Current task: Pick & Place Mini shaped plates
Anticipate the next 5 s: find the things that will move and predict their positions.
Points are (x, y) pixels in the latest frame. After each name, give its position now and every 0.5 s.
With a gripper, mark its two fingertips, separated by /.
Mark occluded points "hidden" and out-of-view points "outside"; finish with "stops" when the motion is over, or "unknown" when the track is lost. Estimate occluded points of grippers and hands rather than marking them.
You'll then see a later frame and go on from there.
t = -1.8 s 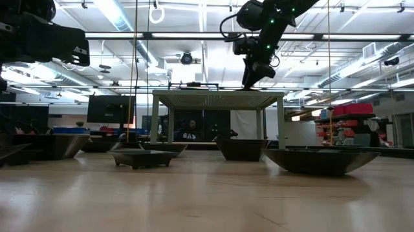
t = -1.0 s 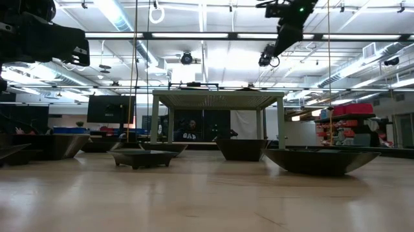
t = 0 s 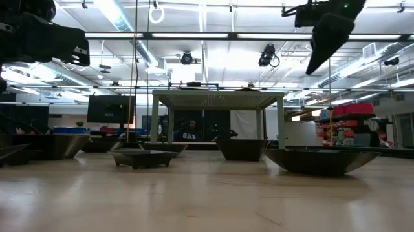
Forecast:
small black oval plate: hidden hidden hidden hidden hidden hidden hidden hidden hidden (259, 95) (226, 13)
robot's right gripper: (308, 73)/(307, 74) (320, 69)/(313, 72) (320, 79)/(305, 78) (326, 126)/(308, 119) (310, 138)/(296, 130) (311, 153)/(296, 144) (308, 158)/(294, 150) (302, 155)/(299, 153) (300, 154)/(300, 153) (268, 95)/(267, 95) (234, 17)/(234, 17)

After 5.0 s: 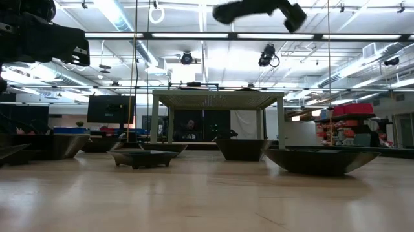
small black oval plate: (226, 13) (216, 28) (207, 43) (197, 59) (194, 71) (192, 84) (191, 86) stops
robot's right gripper: (234, 17)/(234, 17) (206, 3)/(206, 3) (186, 27)/(186, 27) (194, 58)/(194, 58) (191, 74)/(191, 74) (191, 83)/(191, 83) (191, 85)/(191, 85) (191, 86)/(191, 85) (195, 75)/(196, 74) (212, 52)/(211, 52) (263, 64)/(257, 63)

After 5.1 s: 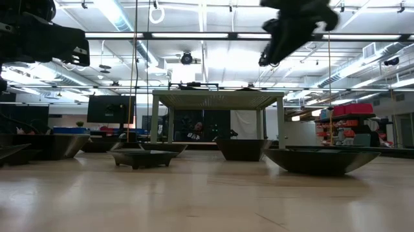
robot's right gripper: (274, 64)/(268, 64) (339, 69)/(322, 71) outside/(399, 90) outside outside outside outside outside outside outside outside

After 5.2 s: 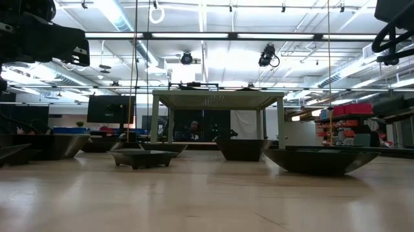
small black shaped plate: hidden hidden hidden hidden (358, 71) (274, 40) (241, 46) (226, 48) (211, 51) (201, 56) (199, 66)
robot's right gripper: outside outside outside outside (337, 68)/(337, 68) (272, 37)/(272, 37) (236, 52)/(236, 52) (219, 59)/(219, 59) (208, 48)/(208, 48) (201, 58)/(201, 58) (198, 72)/(198, 72)

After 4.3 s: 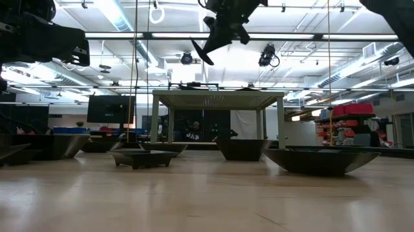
small black shaped plate: (202, 52) (200, 62) (197, 72) (195, 80) (196, 85) (197, 90) stops
robot's right gripper: (204, 53)/(204, 53) (197, 63)/(197, 63) (198, 78)/(198, 78) (197, 79)/(197, 79) (198, 79)/(197, 78) (199, 71)/(198, 71) (210, 58)/(210, 59) (253, 73)/(252, 75) (268, 78)/(267, 84) (268, 81)/(275, 90) (269, 111)/(287, 121)

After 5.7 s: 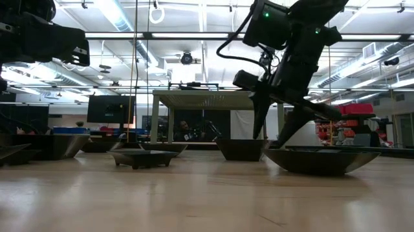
robot's right gripper: (256, 138)/(277, 147) (264, 147)/(274, 151) (267, 148)/(271, 149) (266, 141)/(269, 142) (265, 141)/(267, 142) (261, 139)/(270, 143) (260, 139)/(269, 142) (261, 139)/(266, 141) (256, 143)/(268, 147) (259, 143)/(263, 145) (258, 140)/(258, 140)

